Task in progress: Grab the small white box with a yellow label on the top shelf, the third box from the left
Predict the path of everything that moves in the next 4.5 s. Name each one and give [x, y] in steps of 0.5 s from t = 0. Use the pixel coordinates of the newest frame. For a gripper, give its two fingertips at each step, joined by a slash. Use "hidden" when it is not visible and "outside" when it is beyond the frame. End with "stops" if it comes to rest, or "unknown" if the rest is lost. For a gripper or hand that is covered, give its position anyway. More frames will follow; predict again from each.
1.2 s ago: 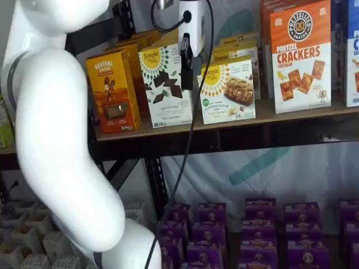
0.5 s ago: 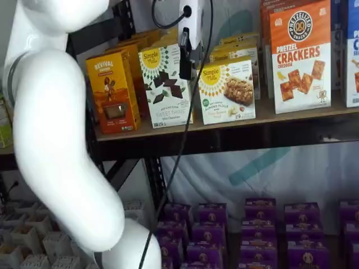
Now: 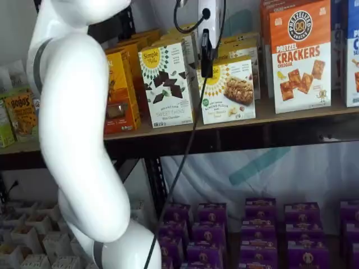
white and yellow almond flour bars box: [227, 90] [227, 90] [227, 90] [226, 90] [226, 90] [225, 91] [223, 92] [215, 95] [206, 99] [201, 101]
gripper: [207, 76]/[213, 58] [212, 81]/[217, 67] [213, 87]/[218, 75] [213, 89]/[217, 78] [212, 90]/[216, 81] [213, 89]/[215, 83] [212, 88]/[214, 83] [205, 89]/[208, 84] [194, 93]/[197, 89] [185, 99]/[188, 95]

